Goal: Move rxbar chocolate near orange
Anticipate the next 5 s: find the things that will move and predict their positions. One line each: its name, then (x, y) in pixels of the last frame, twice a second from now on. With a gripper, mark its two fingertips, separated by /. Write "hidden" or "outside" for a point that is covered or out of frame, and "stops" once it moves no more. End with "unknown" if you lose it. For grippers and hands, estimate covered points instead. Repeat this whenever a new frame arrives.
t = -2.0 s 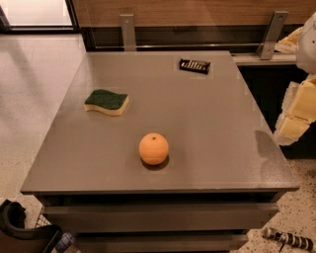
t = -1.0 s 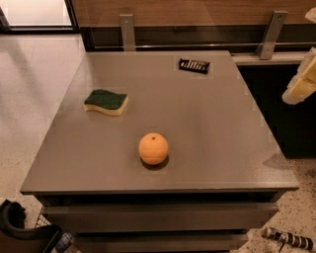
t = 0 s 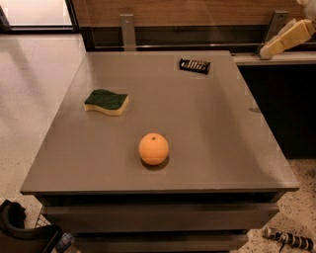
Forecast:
robot gripper with yellow fingers: (263, 55)/(298, 2) (249, 57)/(283, 14) (238, 61)/(273, 21) (224, 65)/(254, 33) (210, 72)/(238, 45) (203, 76)/(229, 49) (197, 79)/(221, 54) (191, 80)/(213, 54) (191, 82)/(213, 54) (193, 83)/(215, 55) (192, 84)/(215, 57)

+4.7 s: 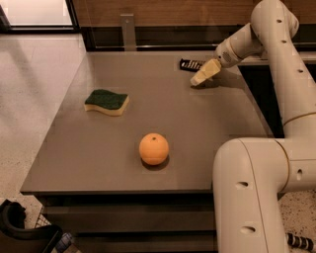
robot gripper with yellow fingers: (193, 83)/(215, 55) (192, 85)/(215, 58) (193, 85)/(216, 59) (193, 85)/(216, 59) (194, 85)/(216, 59) (194, 85)/(216, 59) (194, 85)/(216, 59) (194, 84)/(216, 60) (195, 80)/(213, 63) (198, 76)/(209, 65) (201, 73)/(207, 67)

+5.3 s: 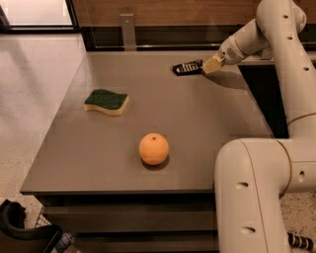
black rxbar chocolate bar: (188, 68) (197, 66) (213, 63) (228, 57) (241, 47) (245, 42) (241, 42) (249, 45) stops
robot gripper with yellow fingers: (203, 70)/(205, 68) (213, 63)/(214, 61) (226, 52)/(227, 50) (237, 45)/(238, 43) (250, 34)/(251, 32) (253, 29)/(254, 27) (250, 29)/(251, 27) (257, 31)/(257, 29) stops

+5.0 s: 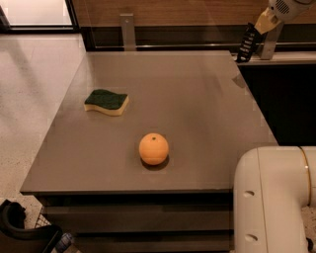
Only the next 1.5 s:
black rxbar chocolate bar: (249, 43) (247, 60) hidden hidden
robot gripper with yellow fingers: (255, 30)/(256, 28) (249, 36)/(258, 26) (240, 45)/(265, 19) (236, 49)/(269, 15)

